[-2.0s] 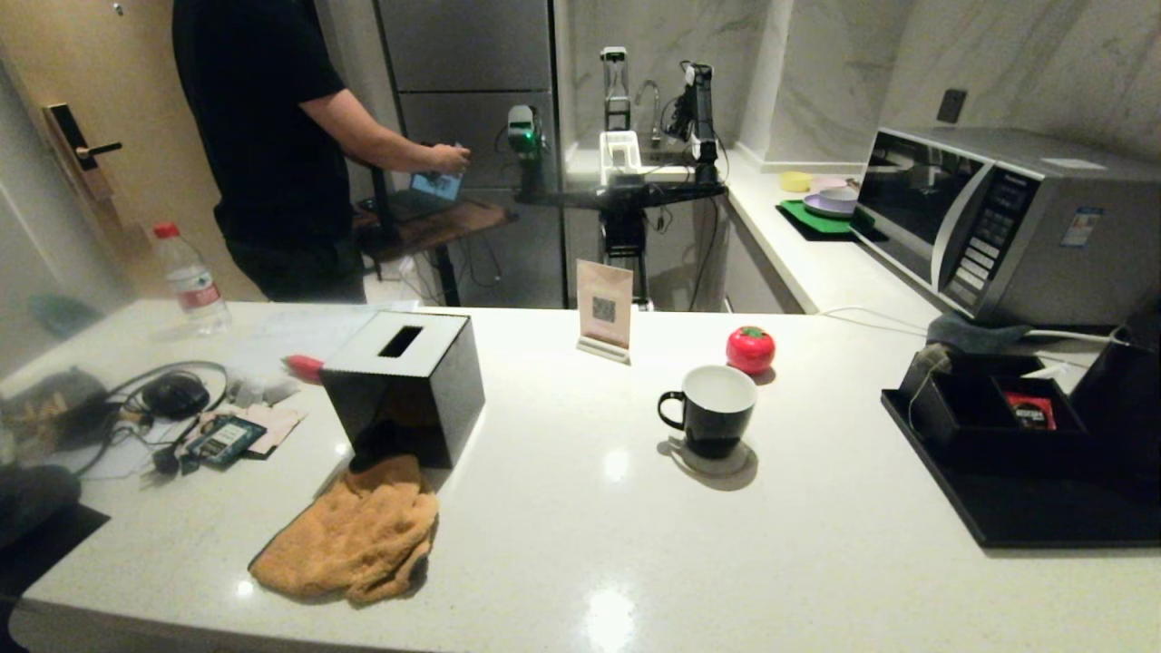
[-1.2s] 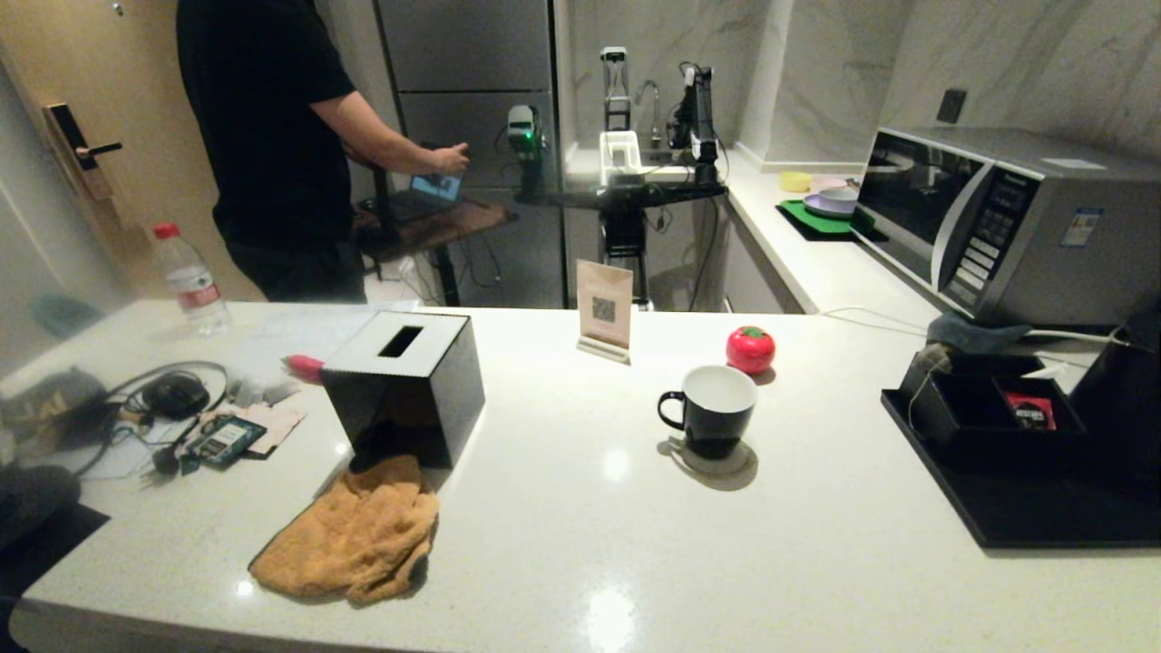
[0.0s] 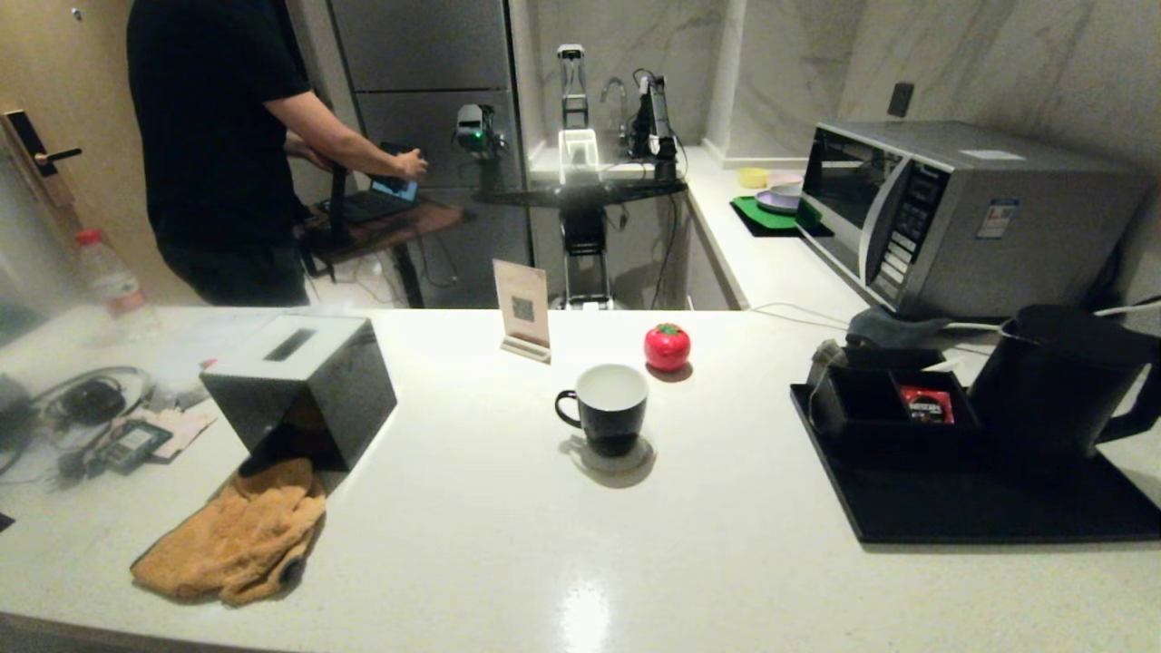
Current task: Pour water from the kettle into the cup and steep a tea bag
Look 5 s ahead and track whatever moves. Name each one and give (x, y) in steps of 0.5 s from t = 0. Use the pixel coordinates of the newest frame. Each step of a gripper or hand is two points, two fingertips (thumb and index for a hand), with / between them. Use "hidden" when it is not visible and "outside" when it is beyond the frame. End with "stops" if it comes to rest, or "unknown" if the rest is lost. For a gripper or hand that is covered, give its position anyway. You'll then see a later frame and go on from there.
black electric kettle: (1056, 386) (1018, 381) stops
human hand on the right: (415, 154)/(426, 161) (400, 163)/(411, 172) (402, 160)/(413, 161) (407, 164)/(418, 167) (408, 169)/(419, 176) (410, 169)/(421, 174) (410, 166)/(421, 171) (407, 161)/(418, 163) (397, 149)/(411, 155) stops
human hand on the left: (326, 156)/(332, 169) (311, 159)/(317, 172) (312, 160)/(317, 172) (316, 162)/(322, 174) (319, 163)/(325, 176) (321, 163)/(326, 176) (320, 162)/(325, 174) (316, 160)/(322, 173) (308, 158)/(315, 171) stops
robot's right gripper: outside outside outside outside outside outside outside outside (1153, 438)/outside (1110, 420)/outside (1097, 402)/outside

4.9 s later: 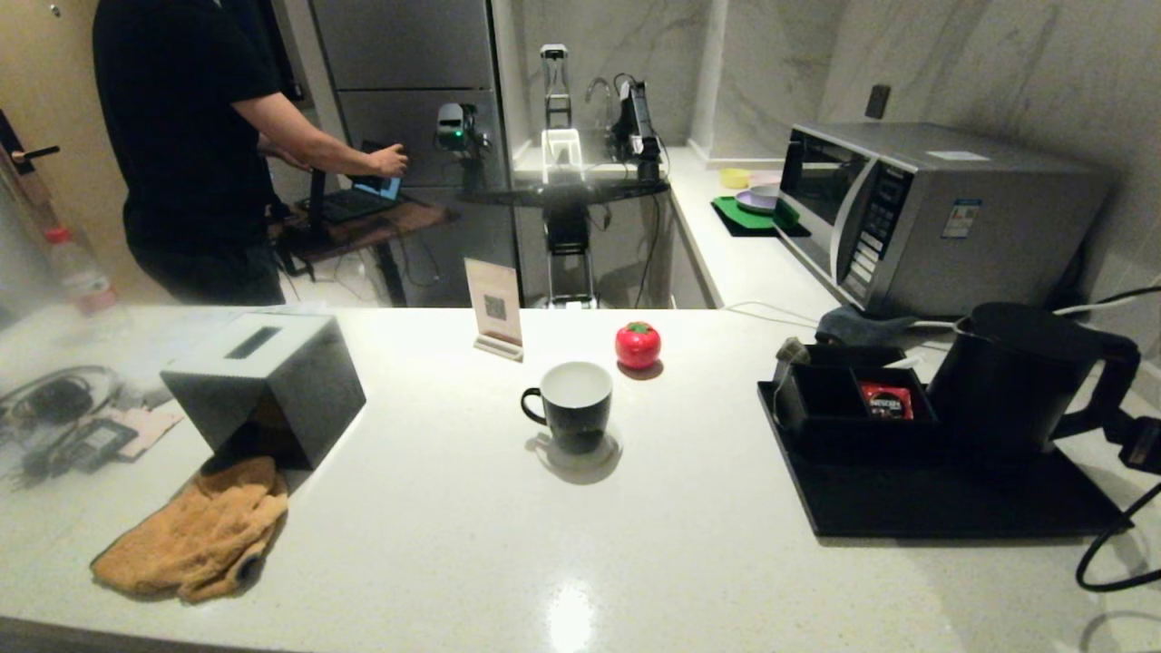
human hand on the right: (394, 147)/(406, 154) (398, 153)/(409, 160) (403, 160)/(414, 163) (406, 160)/(417, 165) (406, 158)/(417, 162) (400, 149)/(410, 153) (364, 122)/(377, 129) (356, 114)/(368, 121) (352, 109)/(364, 116) (356, 112)/(369, 117) (367, 143)/(380, 142)
human hand on the left: (301, 156)/(308, 169) (305, 158)/(312, 171) (312, 160)/(319, 172) (315, 160)/(323, 172) (314, 160)/(321, 172) (302, 156)/(309, 169) outside outside outside outside (285, 140)/(297, 147)
robot's right gripper: (1098, 404)/outside (1089, 390)/outside (1080, 374)/outside (1073, 361)/outside (1067, 356)/outside (1064, 343)/outside (1064, 339)/outside (1087, 346)/(1132, 355) (1091, 348)/(1118, 353) (1099, 342)/(1128, 347) (1124, 352)/(1154, 357)

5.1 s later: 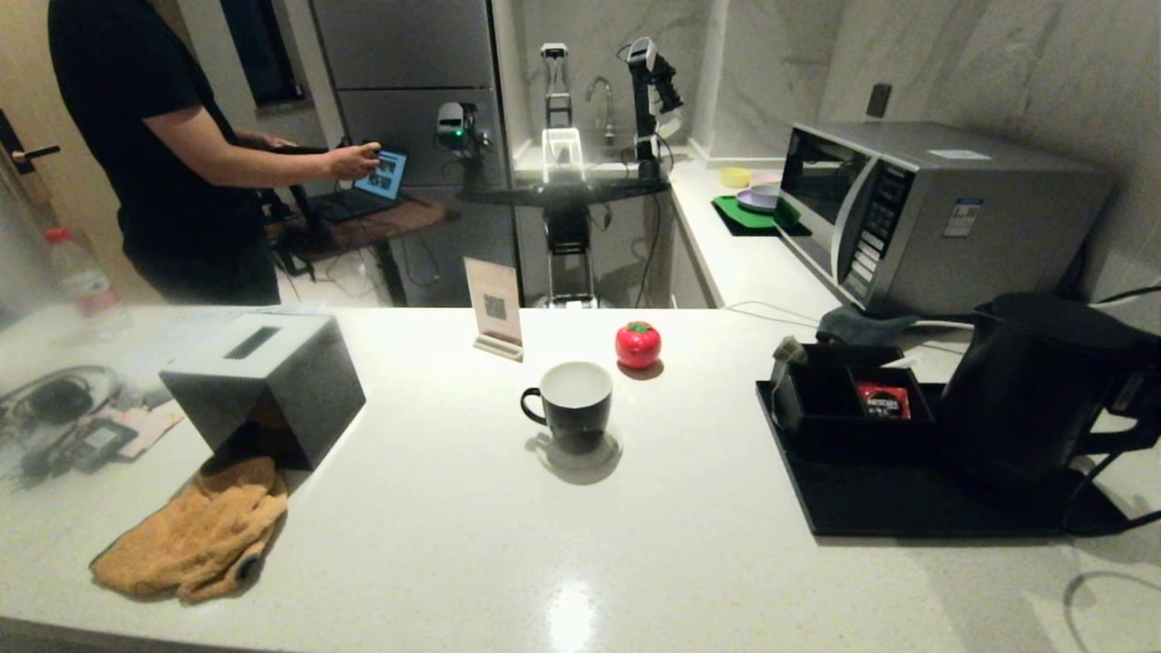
black electric kettle: (1039, 388) (1070, 400) (1082, 390) (1080, 388) (1063, 386) (1028, 385) (985, 390) (963, 399) stops
human hand on the right: (368, 147)/(381, 145) (368, 157)/(381, 155) (379, 148)/(392, 146) (388, 143)/(401, 142) (394, 143)/(406, 143) (393, 137)/(406, 137) (383, 122)/(395, 120) (376, 121)/(387, 115) (386, 136)/(399, 132) (398, 150)/(411, 146) (408, 169)/(426, 165)
human hand on the left: (285, 140)/(297, 147) (288, 141)/(303, 149) (300, 142)/(314, 149) (307, 142)/(320, 149) (312, 142)/(325, 149) (311, 141)/(326, 149) (299, 138)/(312, 145) outside outside outside (326, 149)/(339, 158)
robot's right gripper: (1129, 353)/(1159, 358) outside outside outside outside (1135, 321)/outside (1071, 321)/(1101, 322) (1045, 326)/(1074, 327) stops

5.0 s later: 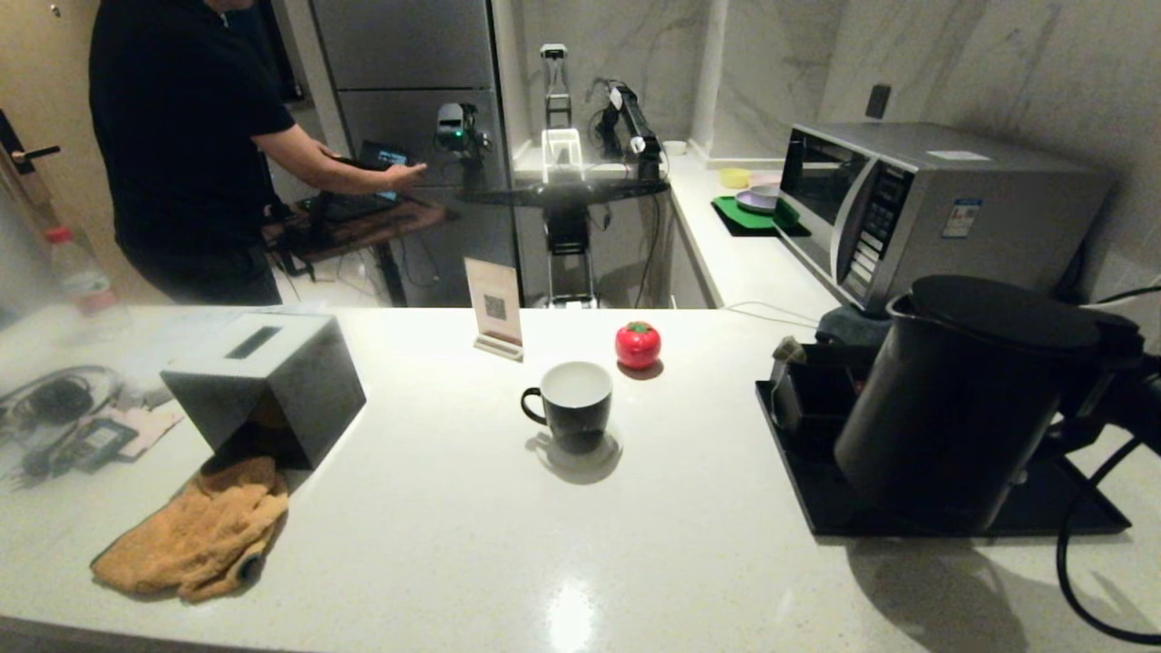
human hand on the right: (408, 169)/(426, 165) (415, 167)/(431, 162) (417, 168)/(433, 163) (417, 170)/(434, 164) (417, 172)/(434, 166) (417, 171)/(434, 166) (444, 172)/(461, 166) (463, 170)/(479, 164) (464, 168)/(477, 161) (466, 172)/(481, 167) (465, 179)/(482, 176)
human hand on the left: (326, 149)/(339, 158) (335, 152)/(349, 161) (337, 154)/(352, 163) (337, 154)/(352, 164) (337, 155)/(352, 165) (339, 158)/(353, 168) (369, 160)/(382, 169) (389, 159)/(401, 168) stops
robot's right gripper: (1042, 328)/(1071, 329) (1045, 328)/(1074, 329) (1048, 327)/(1078, 329) (1052, 330)/(1081, 331) (1052, 330)/(1081, 332) (1050, 339)/(1079, 340) (1050, 337)/(1080, 339) (1051, 334)/(1080, 336) (1057, 328)/(1087, 330) (1056, 305)/(1086, 307) (1030, 323)/(1058, 325)

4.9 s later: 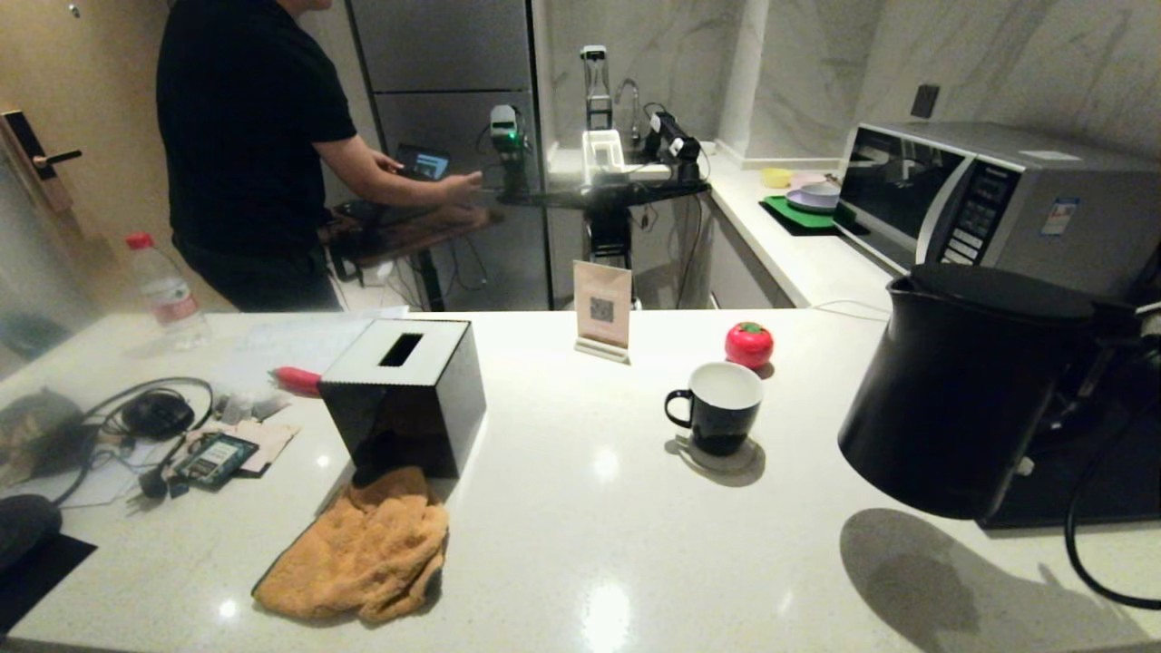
black electric kettle: (961, 386) (944, 374) (927, 368) (914, 373) (905, 370) (889, 365) (872, 364) (864, 360) (857, 357) (850, 352) (847, 344)
human hand on the right: (464, 178)/(481, 174) (468, 183)/(484, 181) (468, 183)/(484, 181) (468, 183)/(484, 181) (468, 176)/(483, 172) (457, 154)/(471, 146) (446, 142)/(458, 135) (443, 133)/(454, 126) (440, 125)/(450, 116) stops
human hand on the left: (390, 160)/(403, 169) (392, 161)/(403, 170) (394, 163)/(404, 172) (393, 161)/(404, 170) (388, 156)/(401, 165) (377, 151)/(390, 160) outside outside outside (363, 138)/(377, 147) (365, 139)/(378, 148)
robot's right gripper: (1042, 318)/(1071, 320) (1018, 306)/(1045, 307) (990, 292)/(1016, 290) (968, 294)/(994, 290) (955, 285)/(980, 278) (937, 279)/(961, 269) (914, 276)/(937, 266) (893, 277)/(913, 264) (874, 275)/(893, 262) (873, 267)/(892, 253) (871, 258)/(889, 242)

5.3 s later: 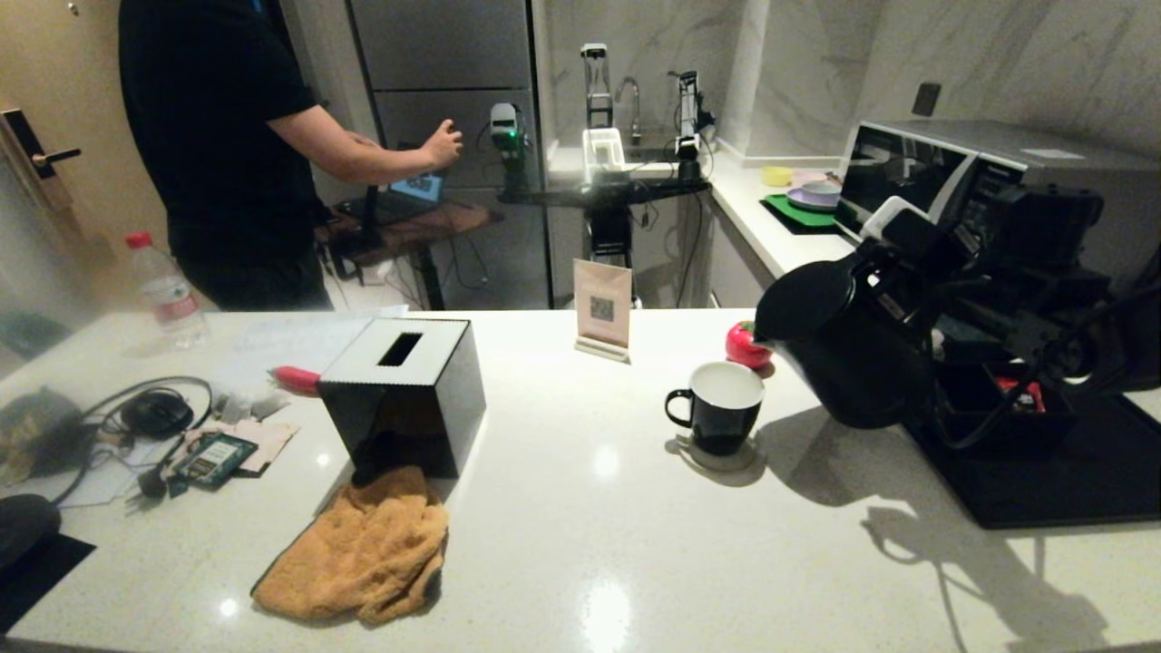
human hand on the right: (443, 127)/(452, 120) (443, 130)/(452, 125) (441, 127)/(450, 122) (438, 128)/(447, 127) (434, 129)/(444, 133) (430, 131)/(441, 139) (431, 144)/(441, 153) (435, 152)/(446, 161) stops
human hand on the left: (366, 140)/(379, 149) (366, 140)/(379, 149) outside outside outside (348, 154)/(352, 170) (357, 160)/(360, 175) (364, 163)/(368, 178) (370, 165)/(373, 179) stops
robot's right gripper: (864, 251)/(881, 235) (857, 251)/(873, 234) (844, 251)/(859, 234) stops

